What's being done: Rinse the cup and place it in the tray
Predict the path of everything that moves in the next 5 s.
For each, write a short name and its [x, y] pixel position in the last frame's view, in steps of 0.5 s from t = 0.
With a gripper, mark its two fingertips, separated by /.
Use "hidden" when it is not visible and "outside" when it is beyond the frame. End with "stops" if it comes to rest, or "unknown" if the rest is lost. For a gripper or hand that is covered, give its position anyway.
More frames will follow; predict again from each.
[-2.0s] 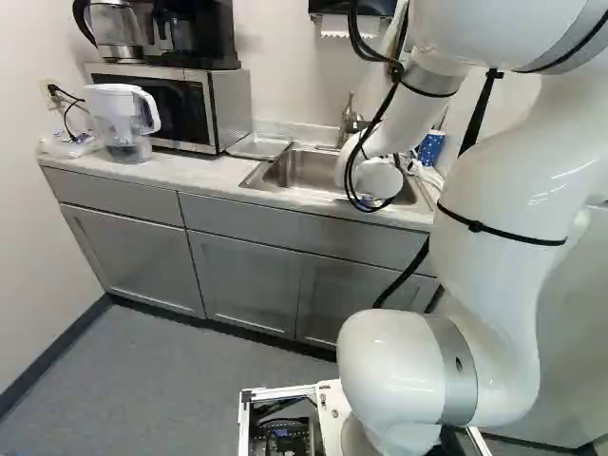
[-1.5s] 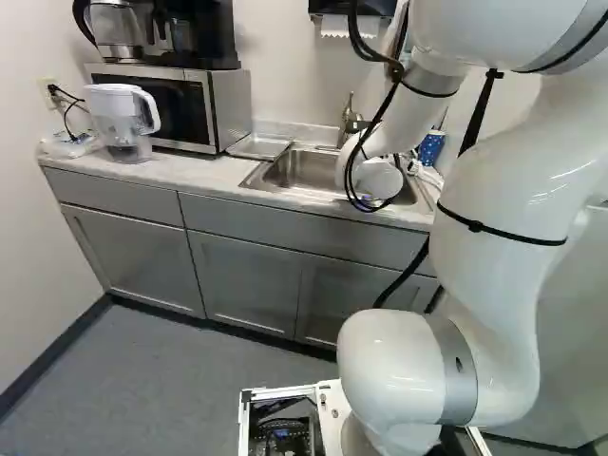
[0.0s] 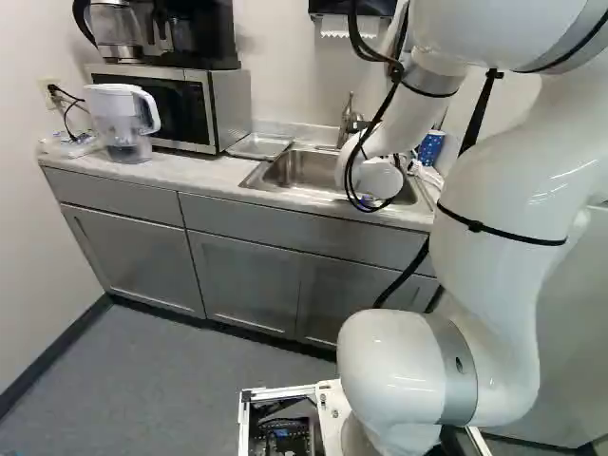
robot gripper: [337, 162]/[361, 165] [337, 162]/[361, 165] [337, 162]/[361, 165] [337, 162]/[361, 165] [337, 162]/[361, 165] [337, 162]/[361, 165] [336, 162]/[360, 165] [330, 162]/[354, 165] [321, 159]/[345, 162] [311, 152]/[335, 154] [301, 144]/[325, 147]

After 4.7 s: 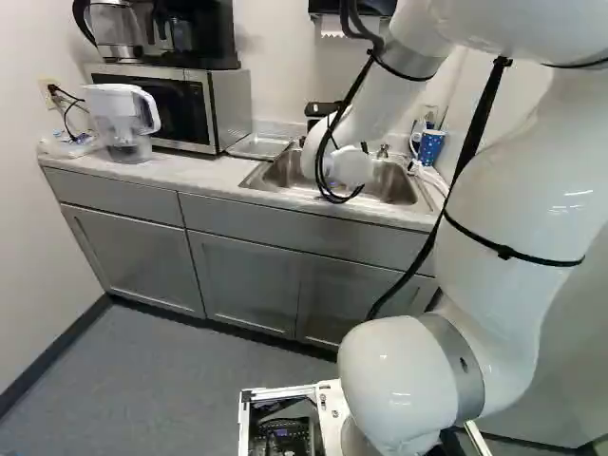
robot gripper: [307, 148]/[331, 151] [297, 141]/[321, 144] [289, 134]/[313, 136] [289, 131]/[312, 139] [292, 127]/[309, 142] [294, 125]/[307, 144] [296, 124]/[305, 145] [298, 123]/[302, 146] [301, 123]/[300, 146] [304, 124]/[297, 146] [306, 124]/[295, 145]

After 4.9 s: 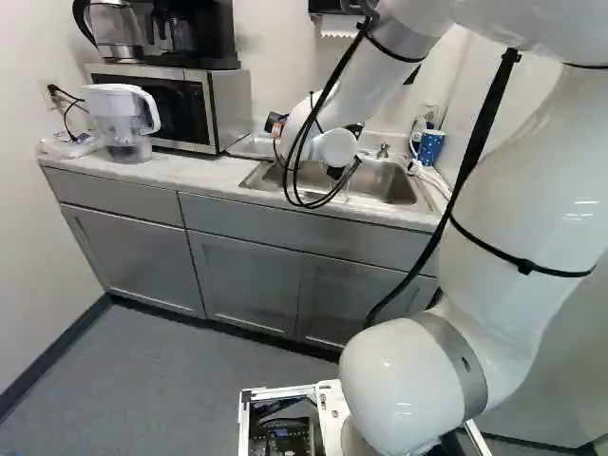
robot gripper: [306, 124]/[295, 145] [306, 124]/[295, 145] [306, 124]/[295, 145] [306, 124]/[295, 145] [303, 123]/[297, 146] [300, 123]/[300, 146] [298, 123]/[302, 146] [296, 124]/[304, 145] [294, 125]/[306, 144] [291, 128]/[309, 142] [289, 131]/[312, 139]

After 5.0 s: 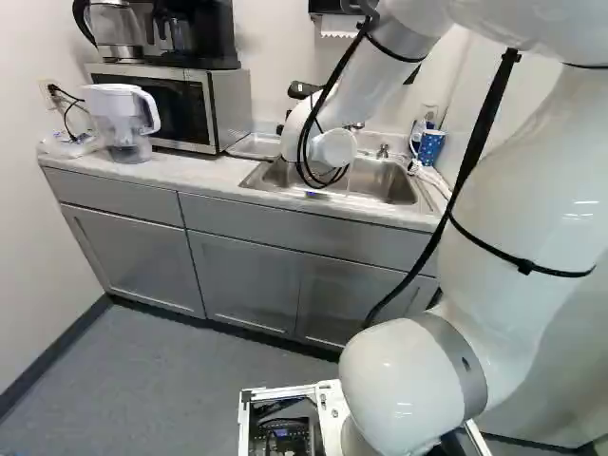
robot gripper: [289, 131]/[312, 139] [289, 134]/[313, 136] [282, 130]/[306, 132] [271, 127]/[294, 129] [261, 126]/[283, 128] [257, 128]/[277, 130] [255, 130]/[277, 132] [254, 131]/[276, 133] [252, 131]/[277, 133] [248, 126]/[283, 128] [248, 116]/[284, 119]

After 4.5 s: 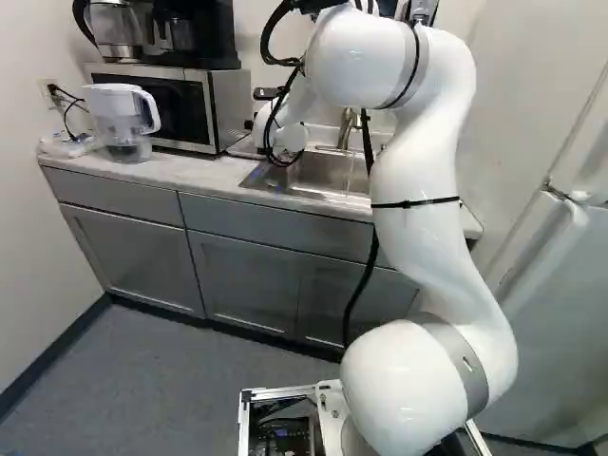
robot gripper: [248, 126]/[283, 128] [248, 116]/[284, 119] [248, 106]/[285, 109] [249, 100]/[287, 103] [254, 95]/[292, 98] [263, 90]/[302, 93] [275, 85]/[314, 88] [289, 79]/[328, 82] [301, 77]/[339, 80] [311, 79]/[347, 81] [315, 83]/[351, 85]

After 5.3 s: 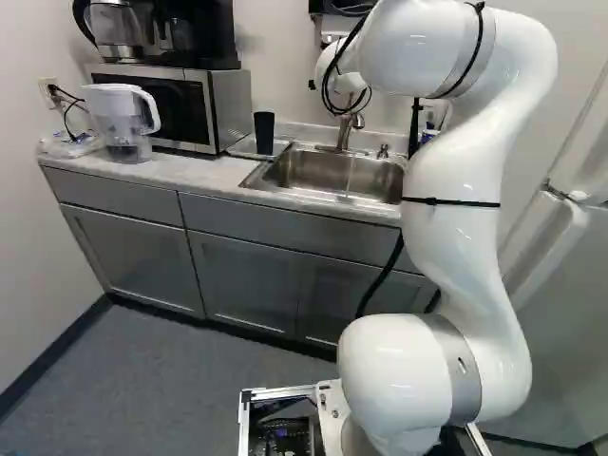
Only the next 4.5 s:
robot gripper: [315, 85]/[351, 88] [315, 88]/[353, 92] [315, 89]/[355, 93] [317, 90]/[358, 94] [325, 93]/[368, 97] [335, 102]/[378, 107] [339, 124]/[383, 129] [340, 136]/[385, 142] [340, 137]/[385, 143] [341, 123]/[386, 129]

